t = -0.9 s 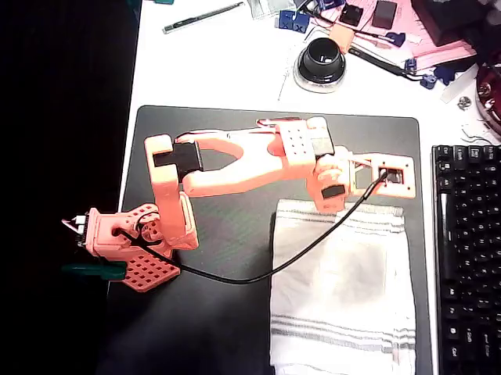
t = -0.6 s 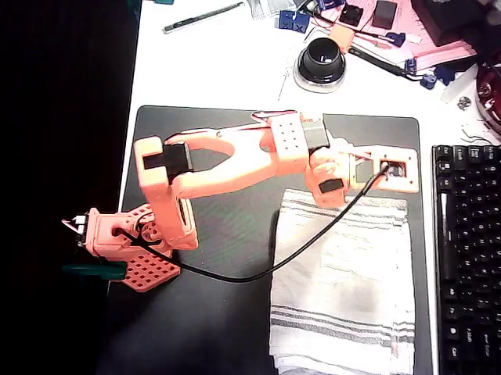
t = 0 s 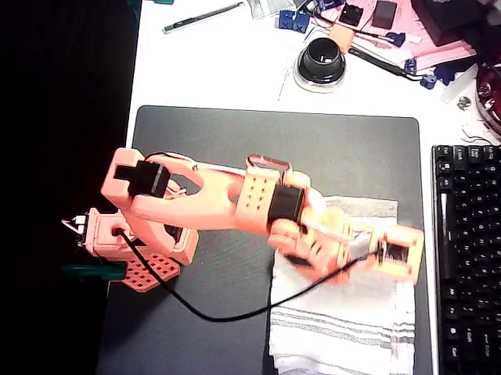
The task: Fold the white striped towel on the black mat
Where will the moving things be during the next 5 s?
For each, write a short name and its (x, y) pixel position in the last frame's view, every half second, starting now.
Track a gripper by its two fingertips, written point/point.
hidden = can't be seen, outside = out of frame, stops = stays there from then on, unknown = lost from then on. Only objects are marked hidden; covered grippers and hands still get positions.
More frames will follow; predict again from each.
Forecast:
white striped towel: (342, 287) (342, 288) (342, 287) (342, 286) (342, 286) (343, 285) (344, 296) (344, 317) (344, 322) stops
orange robot gripper: (345, 281)/(346, 273) (333, 277)/(338, 234) (334, 256)/(336, 222) (334, 236)/(334, 209) (336, 221)/(333, 202) (339, 225)/(338, 213) (340, 261)/(340, 254) (336, 324)/(338, 316) (331, 348)/(336, 335) (326, 372)/(333, 353) (307, 343)/(312, 333)

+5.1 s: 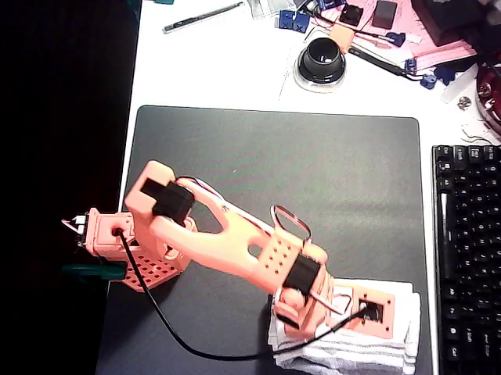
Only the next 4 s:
orange robot gripper: (304, 337)/(308, 329) (304, 334)/(307, 326) (353, 323)/(354, 315) (375, 331)/(376, 323) (344, 305)/(346, 297) (312, 275)/(312, 267) (293, 255)/(291, 248) (276, 257)/(275, 250) (262, 259)/(261, 252)

